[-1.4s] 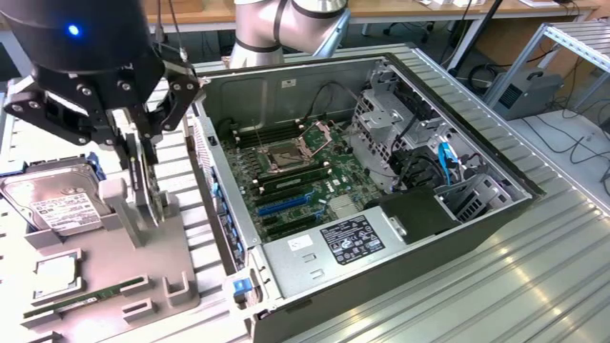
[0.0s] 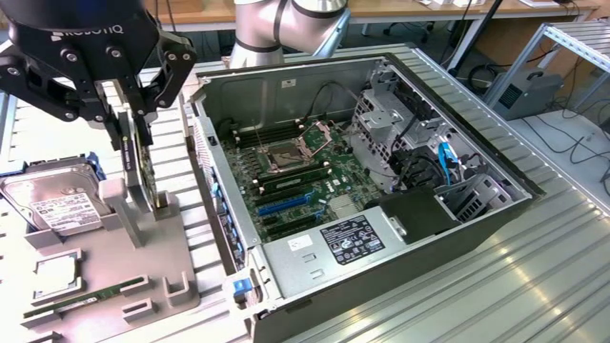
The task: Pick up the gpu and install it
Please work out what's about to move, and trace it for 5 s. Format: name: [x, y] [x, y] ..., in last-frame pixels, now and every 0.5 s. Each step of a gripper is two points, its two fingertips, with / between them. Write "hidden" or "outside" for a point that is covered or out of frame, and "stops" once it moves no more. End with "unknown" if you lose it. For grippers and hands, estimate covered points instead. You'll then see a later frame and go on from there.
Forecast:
graphics card: [135, 152] [144, 150] [154, 148] [174, 143] [193, 139] [213, 135] [234, 131] [254, 126] [276, 122] [297, 118] [315, 113]
gripper: [144, 138]/[124, 141] [146, 137]/[126, 141] [161, 134]/[141, 138] [180, 131]/[162, 134] [202, 127]/[184, 130] [221, 123]/[204, 126] [238, 120]/[221, 123] [258, 116]/[242, 119] [278, 112]/[263, 115] [299, 108]/[285, 111] [318, 105]/[304, 107]

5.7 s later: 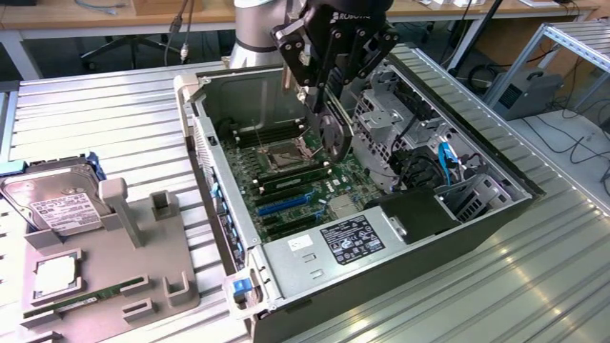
graphics card: [324, 111] [342, 106] [370, 99] [388, 94] [402, 89] [411, 87] stops
gripper: [329, 102]/[315, 105] [348, 99]/[335, 101] [377, 93]/[366, 95] [399, 89]/[388, 91] [417, 86]/[407, 88] stops

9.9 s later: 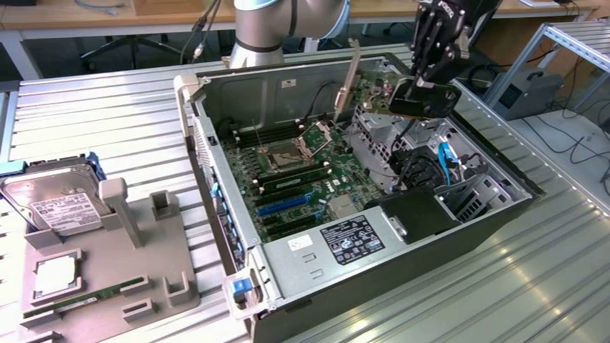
graphics card: [398, 94] [398, 95] [397, 96] [396, 97] [396, 97] [395, 97] [395, 97] [393, 100] [388, 102] [379, 103] [371, 105]
gripper: [413, 85]/[416, 93] [412, 86]/[416, 94] [412, 86]/[417, 94] [411, 87]/[418, 95] [411, 87]/[418, 95] [409, 85]/[416, 93] [408, 85]/[416, 94] [406, 89]/[413, 97] [404, 89]/[411, 98] [392, 92]/[399, 100] [387, 92]/[394, 101]

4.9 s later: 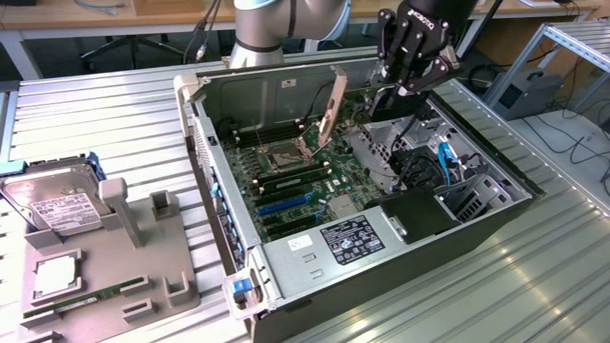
graphics card: [372, 105] [368, 105] [363, 106] [359, 107] [355, 107] [348, 109] [341, 114] [336, 119] stops
gripper: [387, 92]/[394, 101] [387, 92]/[394, 101] [385, 93]/[392, 101] [385, 93]/[392, 101] [374, 95]/[381, 104] [366, 97]/[373, 105] [354, 103]/[361, 113] [351, 106]/[357, 115] [350, 111]/[356, 120] stops

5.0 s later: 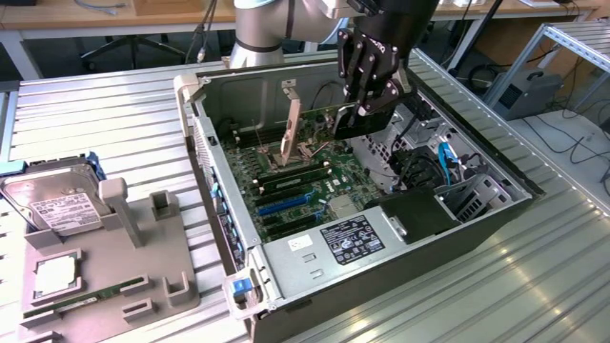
graphics card: [336, 123] [333, 128] [330, 134] [326, 141] [324, 145] [322, 149] [320, 152] [319, 156] [317, 160] [313, 164] [308, 168]
gripper: [350, 111]/[356, 120] [350, 111]/[356, 120] [341, 131]/[347, 140] [339, 129]/[344, 138] [337, 132]/[342, 140] [335, 136]/[340, 145] [333, 142]/[338, 151] [331, 148]/[336, 157] [329, 151]/[334, 159] [321, 154]/[326, 163] [318, 156]/[323, 165]

